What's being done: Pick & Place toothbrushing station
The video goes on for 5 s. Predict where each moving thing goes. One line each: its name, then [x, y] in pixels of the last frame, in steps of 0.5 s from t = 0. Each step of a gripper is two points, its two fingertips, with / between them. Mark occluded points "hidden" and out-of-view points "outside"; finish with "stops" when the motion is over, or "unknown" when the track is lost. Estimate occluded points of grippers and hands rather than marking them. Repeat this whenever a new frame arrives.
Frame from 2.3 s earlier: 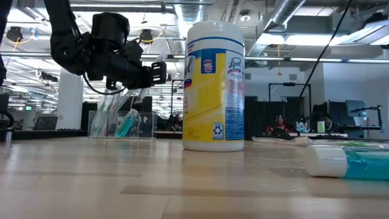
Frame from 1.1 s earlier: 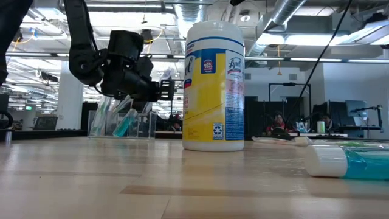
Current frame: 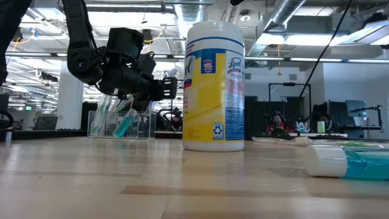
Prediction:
wrapped lavender toothbrush: [159, 92] [157, 96] [154, 97] [153, 96] [151, 95] [149, 104] [150, 111] stops
robot's left gripper: [162, 96]/[164, 96] [163, 97]/[166, 96] [159, 95]/[162, 95] [154, 92]/[158, 93] [151, 82]/[155, 82] [147, 86]/[151, 86] [144, 84]/[153, 84] [147, 63]/[155, 62] [155, 55]/[161, 52] [160, 50]/[165, 46] [161, 46]/[166, 41]
robot's right gripper: [235, 3]/[233, 3] [236, 3]/[234, 4] [237, 4]/[235, 4] [238, 5]/[236, 5] [239, 6]/[237, 6] [239, 3]/[237, 3] [239, 3]/[237, 3] [244, 6]/[242, 7] outside outside/[345, 1] outside

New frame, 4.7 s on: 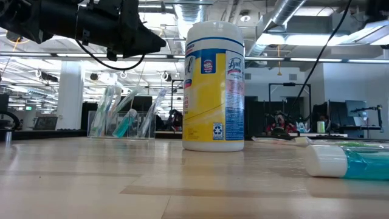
wrapped blue toothbrush: hidden hidden hidden hidden hidden hidden hidden hidden hidden [360, 89] [323, 57]
robot's left gripper: [160, 48]/[165, 44] [161, 44]/[166, 39] [163, 40]/[168, 33] [164, 39]/[168, 32] [164, 38]/[168, 31] [164, 37]/[168, 30] [164, 37]/[168, 30] [164, 37]/[168, 30] [164, 37]/[168, 30] [164, 37]/[168, 30] [167, 26]/[170, 17]
robot's right gripper: [387, 10]/[377, 15] outside outside outside outside outside outside outside outside [362, 98]/[362, 98] [307, 26]/[307, 26]

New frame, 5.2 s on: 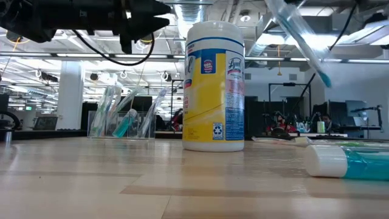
wrapped blue toothbrush: [298, 35] [254, 18] [218, 5] [213, 4] [210, 4] [207, 5] [200, 7] [176, 19] [156, 37] [150, 53] [147, 64]
robot's left gripper: [169, 21]/[170, 10] outside outside outside outside outside outside outside [154, 12]/[154, 12] [151, 31]/[152, 31] [147, 45]/[148, 45]

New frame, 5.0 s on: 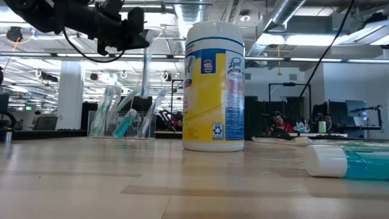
wrapped blue toothbrush: [147, 64] [145, 74] [144, 86] [145, 100] [147, 110] [148, 112] stops
robot's left gripper: [147, 45]/[148, 45] [145, 53]/[145, 53] [147, 68]/[147, 68] [149, 81]/[149, 81] [149, 92]/[150, 91] [147, 92]/[152, 92] [148, 83]/[155, 81] [160, 70]/[166, 66] [164, 63]/[169, 58] [166, 52]/[170, 45] [166, 49]/[170, 42]
robot's right gripper: outside outside outside outside outside outside outside outside outside/[279, 2] outside outside

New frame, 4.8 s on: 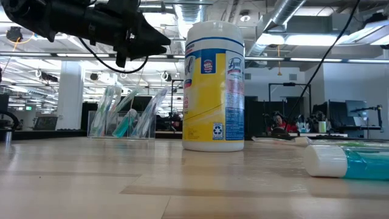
wrapped dark purple toothbrush: hidden hidden hidden hidden hidden hidden hidden [376, 141] [365, 123] [354, 96] [346, 64]
robot's left gripper: [166, 50]/[170, 43] [166, 46]/[169, 38] [166, 43]/[169, 35] [166, 42]/[169, 34] [166, 42]/[169, 34] [166, 42]/[169, 34] [166, 42]/[169, 34] [166, 42]/[169, 34] [166, 43]/[169, 34] [166, 42]/[169, 34] [168, 38]/[170, 29]
robot's right gripper: outside outside outside outside outside outside outside outside outside [376, 109]/[376, 109] [328, 41]/[328, 42]

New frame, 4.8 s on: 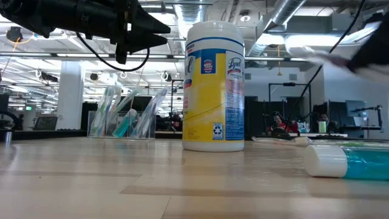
wrapped dark purple toothbrush: [346, 64] hidden hidden hidden hidden [246, 1] [242, 2] [230, 3] [184, 14] [160, 23] [143, 29]
robot's left gripper: [167, 40]/[170, 32] [170, 24]/[171, 13] outside outside outside outside outside outside outside outside [142, 1]/[142, 0]
robot's right gripper: [352, 72]/[352, 72] [306, 7]/[307, 8] outside outside outside outside outside outside outside outside outside

